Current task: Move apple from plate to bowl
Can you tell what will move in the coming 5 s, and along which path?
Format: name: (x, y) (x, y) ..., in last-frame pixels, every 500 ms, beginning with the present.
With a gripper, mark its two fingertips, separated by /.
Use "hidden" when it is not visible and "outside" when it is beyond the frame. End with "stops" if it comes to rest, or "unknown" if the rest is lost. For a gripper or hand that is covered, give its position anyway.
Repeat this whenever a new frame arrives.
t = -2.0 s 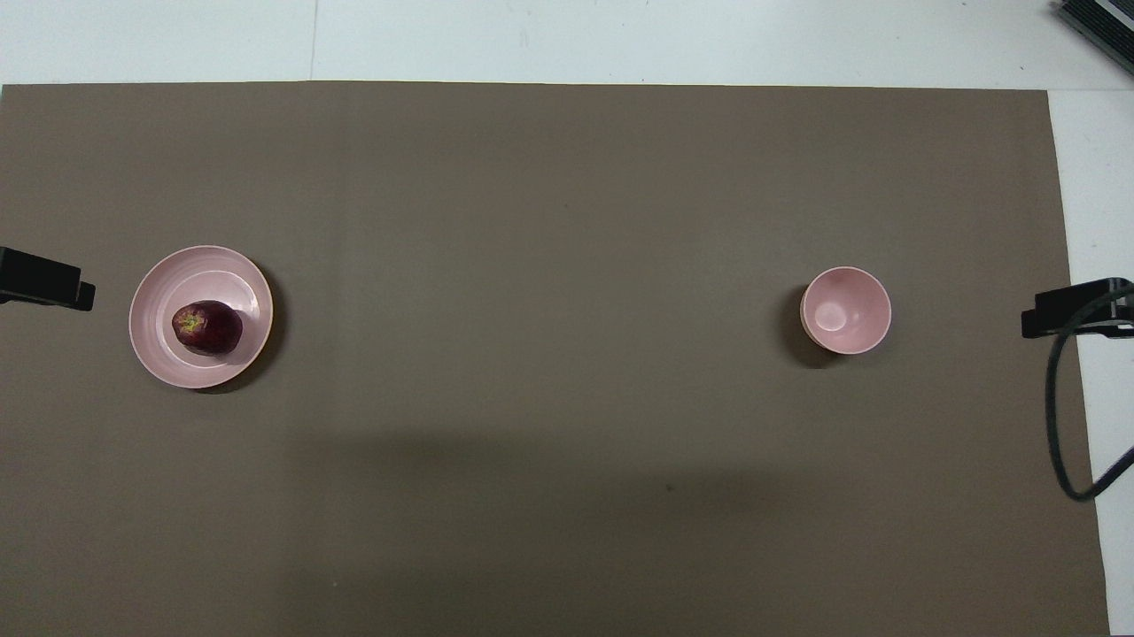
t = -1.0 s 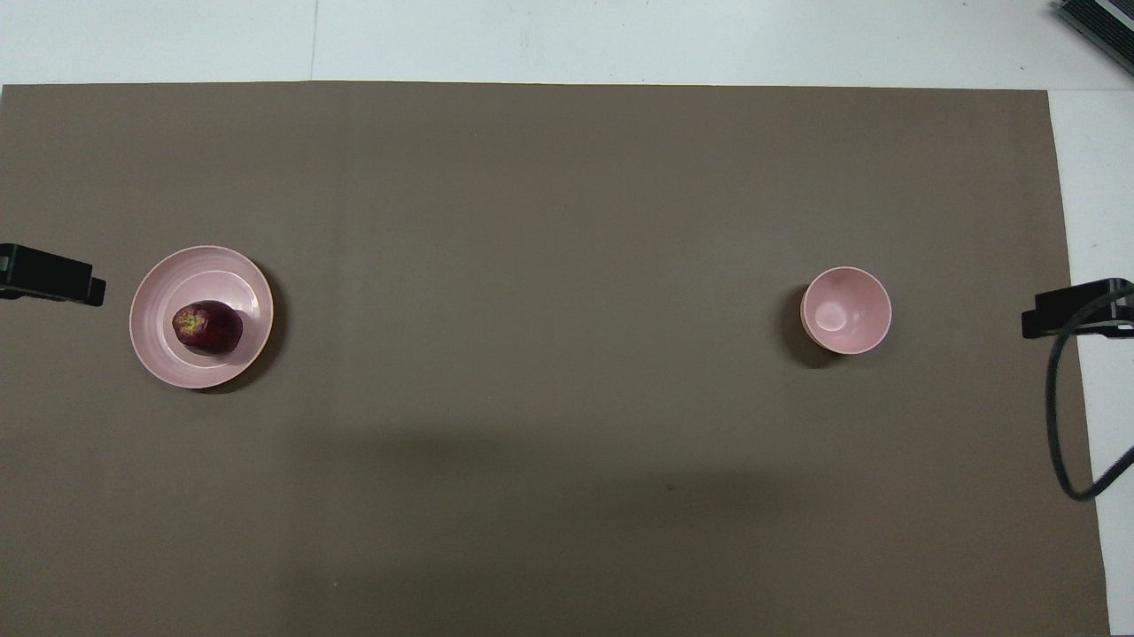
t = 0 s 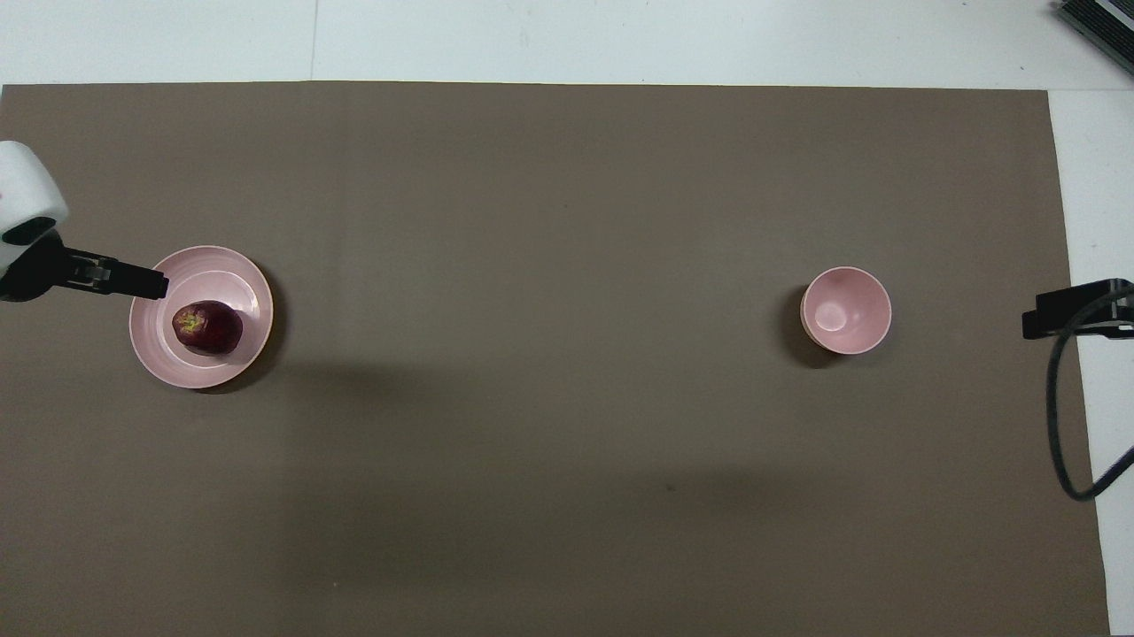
dark red apple: (207, 327) (207, 327) (209, 328) (205, 324) (206, 301) (259, 268) (401, 261) (520, 273) (614, 269) (622, 266) (626, 257)
robot's left gripper: (158, 286)/(76, 271) (217, 307)/(148, 296) (241, 321)/(176, 315) (222, 320)/(176, 317) (195, 287)/(146, 284) (258, 255)/(214, 257) (411, 244)/(373, 251) (527, 262)/(488, 270) (624, 254)/(579, 257) (631, 254)/(587, 258) (634, 242)/(590, 247)
robot's right gripper: outside/(1031, 327) outside/(1026, 327) (1038, 319)/(947, 313) (922, 320)/(842, 309) (861, 335)/(786, 315) (762, 347)/(695, 306) (700, 336)/(657, 268) (650, 305)/(637, 221) (640, 300)/(632, 219) (654, 291)/(649, 208) (644, 295)/(638, 209)

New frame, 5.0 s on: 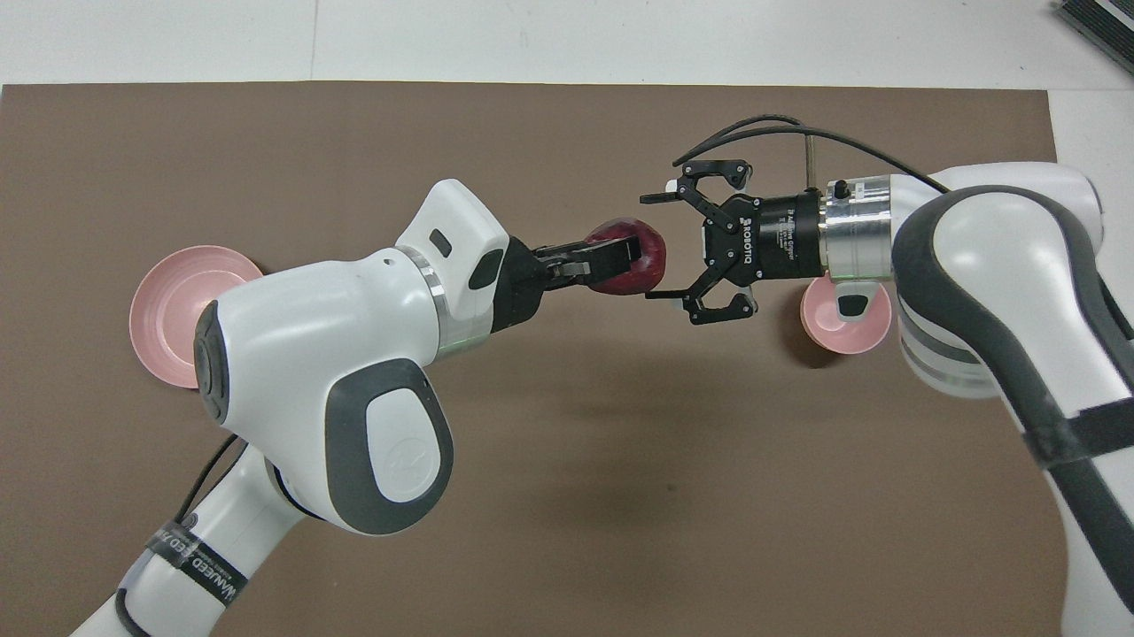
dark red apple: (626, 257) (629, 260) (638, 264) (651, 269) (682, 284) (743, 301) (817, 306) (856, 327) (864, 334) (859, 331) (856, 320)
robot's left gripper: (634, 242)/(589, 247) (638, 245)/(593, 250) (645, 247)/(601, 253) (653, 242)/(588, 254) (598, 237)/(533, 249) (484, 260)/(414, 251) (382, 269)/(309, 259) (321, 267)/(238, 255) (248, 264)/(149, 253) (162, 309)/(47, 303) (142, 334)/(23, 329)
robot's right gripper: (646, 293)/(640, 207) (639, 299)/(632, 212) (618, 302)/(611, 234) (635, 304)/(626, 239) (679, 313)/(660, 255) (742, 326)/(702, 287) (831, 308)/(778, 293) (885, 333)/(833, 323) (884, 336)/(834, 326) (877, 335)/(828, 325) (878, 324)/(829, 314)

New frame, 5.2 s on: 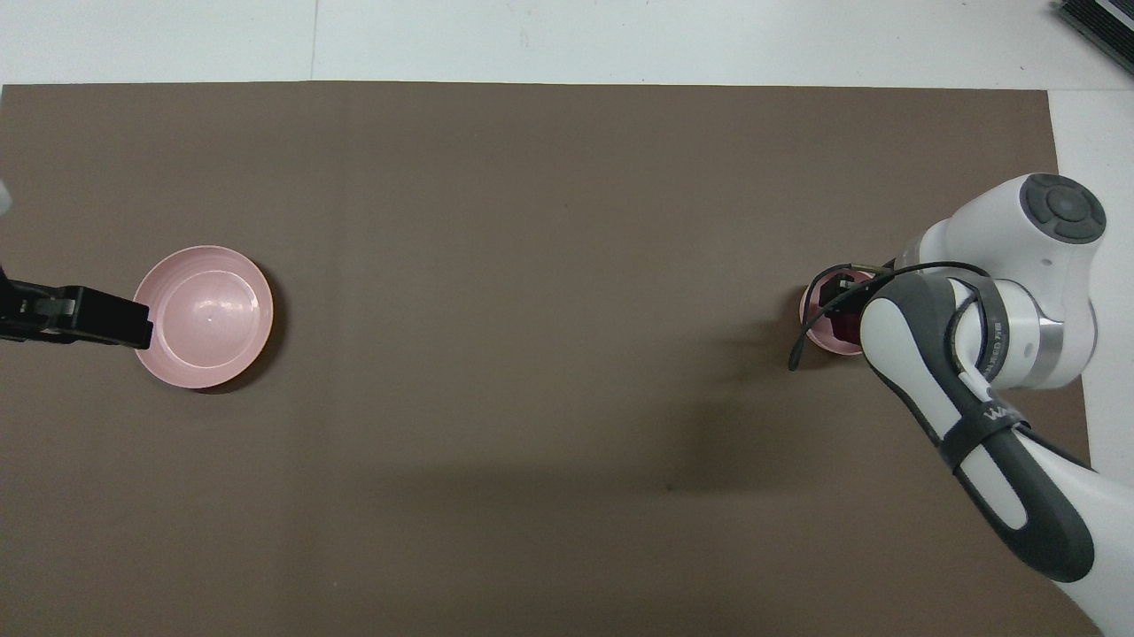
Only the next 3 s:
robot's left gripper: (138, 334)/(20, 328) (88, 325)/outside (69, 321)/outside stops
robot's right gripper: (876, 321)/(828, 311) (875, 318)/(817, 307) (890, 294)/(824, 284) (991, 305)/(903, 296) (1092, 361)/(988, 353) (1116, 345)/(1008, 335) (1113, 342)/(1005, 332)

